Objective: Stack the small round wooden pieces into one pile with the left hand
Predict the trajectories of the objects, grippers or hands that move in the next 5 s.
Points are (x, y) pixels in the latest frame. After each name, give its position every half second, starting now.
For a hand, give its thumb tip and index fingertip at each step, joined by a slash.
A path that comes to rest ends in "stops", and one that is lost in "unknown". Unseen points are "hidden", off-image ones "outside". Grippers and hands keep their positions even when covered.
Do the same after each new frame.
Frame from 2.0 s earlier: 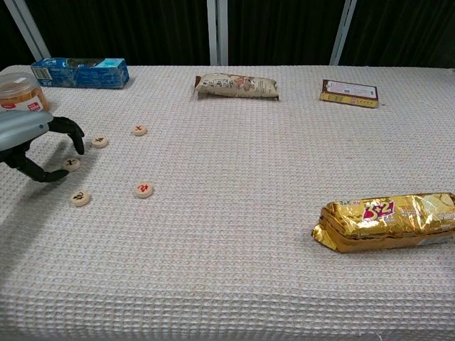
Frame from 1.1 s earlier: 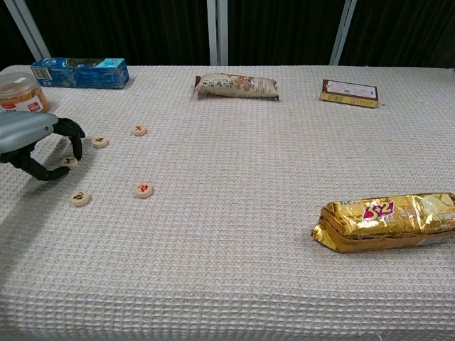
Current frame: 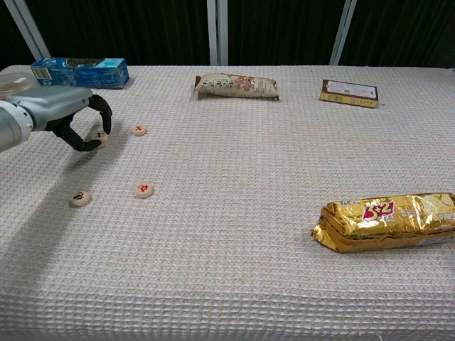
round wooden piece with red character: (139, 130) (139, 130) (139, 130) (139, 130) (139, 130) (140, 130) (137, 129) (122, 118) (102, 133) stops
left robot hand: (99, 143)/(107, 133) (99, 143)/(107, 134) (97, 144)/(105, 134) (102, 142)/(111, 129) (120, 136)/(128, 123) (135, 135)/(141, 123) (135, 134)/(138, 123) (118, 124)/(124, 112) (98, 139)/(103, 126) stops

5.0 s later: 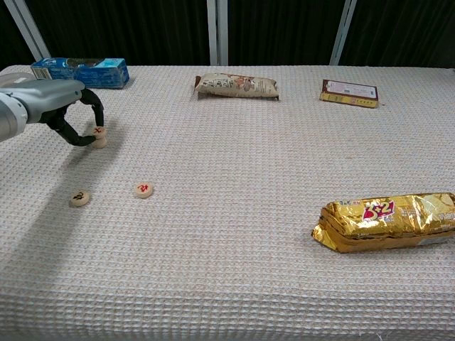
left robot hand: (95, 138)/(100, 126) (97, 139)/(102, 128) (107, 135)/(114, 123) (114, 143)/(121, 131) (107, 146)/(114, 133) (102, 146)/(109, 133) (106, 146)/(113, 133) (102, 150)/(109, 137) (96, 150)/(102, 137) (87, 153)/(96, 138) (65, 202)/(76, 182)

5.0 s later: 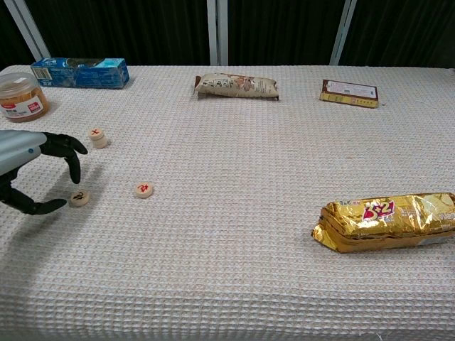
round wooden piece with black character: (80, 198) (80, 198) (80, 199) (72, 149) (92, 121) (99, 128) (94, 129) stops
left robot hand: (65, 202)/(76, 182) (73, 205)/(85, 187) (75, 207)/(86, 192) (69, 157)/(77, 142) (89, 128)/(96, 116) (97, 134)/(103, 123) (92, 135)/(97, 124) (92, 134)/(97, 123) (91, 134)/(98, 124) (93, 133)/(101, 123) (102, 137)/(112, 124)

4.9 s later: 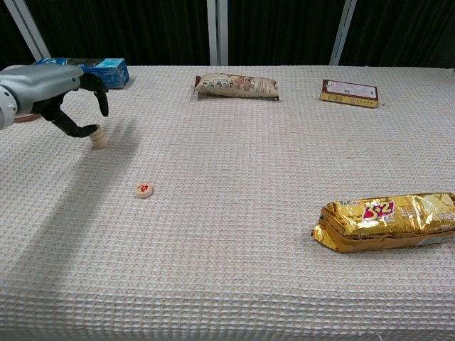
round wooden piece with red character: (144, 190) (144, 190) (144, 190) (143, 188) (122, 144) (96, 119) (89, 123) stops
left robot hand: (95, 127)/(105, 115) (128, 178)/(141, 161) (137, 194)/(150, 177) (138, 195)/(149, 181) (118, 150)/(127, 137) (93, 124)/(100, 112) (86, 128)/(91, 117) (86, 129)/(92, 118) (88, 130)/(93, 118) (88, 129)/(95, 119) (81, 119)/(88, 102)

